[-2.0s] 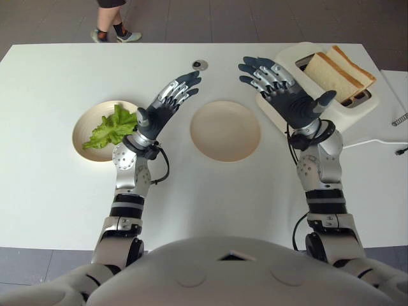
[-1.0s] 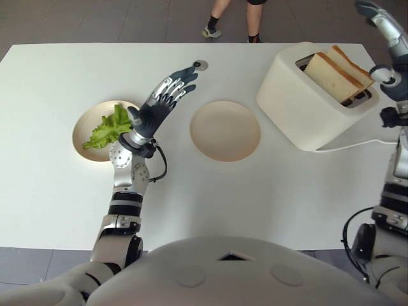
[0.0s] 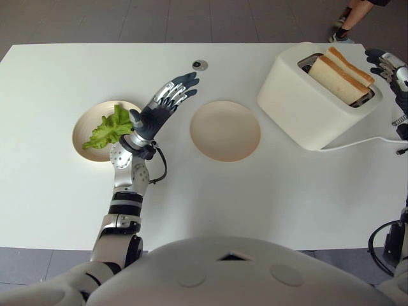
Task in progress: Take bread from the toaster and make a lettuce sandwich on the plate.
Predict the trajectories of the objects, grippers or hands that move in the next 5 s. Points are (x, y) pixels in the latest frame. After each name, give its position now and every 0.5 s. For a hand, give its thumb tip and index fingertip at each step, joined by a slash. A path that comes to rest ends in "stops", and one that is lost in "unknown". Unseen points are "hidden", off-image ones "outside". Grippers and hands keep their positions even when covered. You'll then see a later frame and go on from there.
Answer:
white bread slice: (346, 75) (348, 74) (352, 65) (365, 32) (259, 96) (221, 125) (213, 149) (213, 161) stops
green lettuce leaf: (113, 129) (113, 129) (113, 129) (113, 129) (118, 125) (124, 122) (155, 120) (180, 123) (200, 142) (217, 162) (216, 164)
round beige plate: (225, 131) (225, 131) (225, 131) (225, 131) (225, 131) (220, 132) (214, 148) (212, 160) stops
left robot hand: (133, 111)/(194, 73) (133, 111)/(195, 74) (144, 110)/(185, 67) (131, 117)/(127, 83) (126, 132)/(116, 110) (126, 128)/(127, 113) (155, 126)/(160, 110) (178, 130)/(185, 113) (197, 147)/(206, 130) (214, 167)/(225, 145) (208, 164)/(224, 129)
right robot hand: (407, 93)/(367, 52) (378, 84)/(356, 56) (364, 65)/(366, 47) (395, 23)/(400, 12) (274, 87)/(275, 73) (229, 119)/(229, 103) (226, 143)/(213, 123) (234, 139)/(214, 112) (256, 120)/(228, 84) (285, 105)/(252, 62) (321, 85)/(312, 41)

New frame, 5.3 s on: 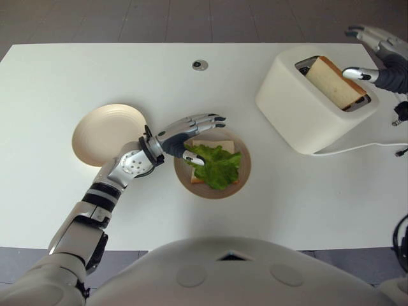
white bread slice: (214, 162) (214, 162) (214, 162) (214, 162) (214, 162) (214, 157) (213, 152) (213, 150) (213, 150) (212, 131) (211, 113)
white bread slice: (335, 83) (339, 70) (329, 47) (262, 111) (218, 159) (213, 153) (212, 148) (212, 146) (212, 143) (211, 124) (210, 105)
green lettuce leaf: (215, 166) (215, 166) (215, 166) (215, 166) (214, 166) (211, 161) (209, 154) (209, 151) (210, 150) (209, 130) (209, 111)
round beige plate: (212, 163) (212, 163) (212, 163) (212, 163) (212, 163) (213, 158) (214, 151) (214, 148) (214, 148) (212, 129) (211, 110)
left robot hand: (205, 163)/(224, 119) (205, 163)/(225, 120) (189, 150)/(219, 100) (82, 127)/(144, 51) (95, 152)/(169, 85) (175, 179)/(223, 138) (196, 180)/(226, 150) (191, 194)/(213, 177) (181, 220)/(192, 221) (164, 181)/(196, 162) (147, 142)/(199, 103)
right robot hand: (343, 73)/(348, 29) (347, 67)/(356, 38) (342, 46)/(355, 18) (273, 103)/(275, 81) (224, 146)/(219, 132) (223, 144)/(218, 129) (239, 108)/(227, 87) (253, 133)/(241, 117) (261, 212)/(256, 211) (276, 160)/(248, 146) (290, 108)/(239, 80)

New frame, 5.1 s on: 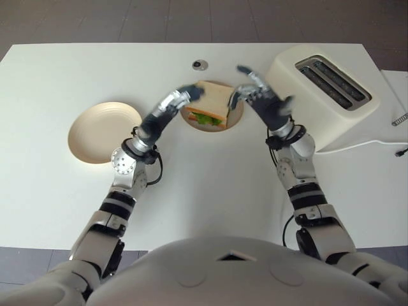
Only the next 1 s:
left robot hand: (143, 134)/(200, 91) (143, 120)/(195, 73) (143, 106)/(190, 55)
right robot hand: (293, 98)/(238, 67) (294, 92)/(237, 56) (296, 86)/(236, 45)

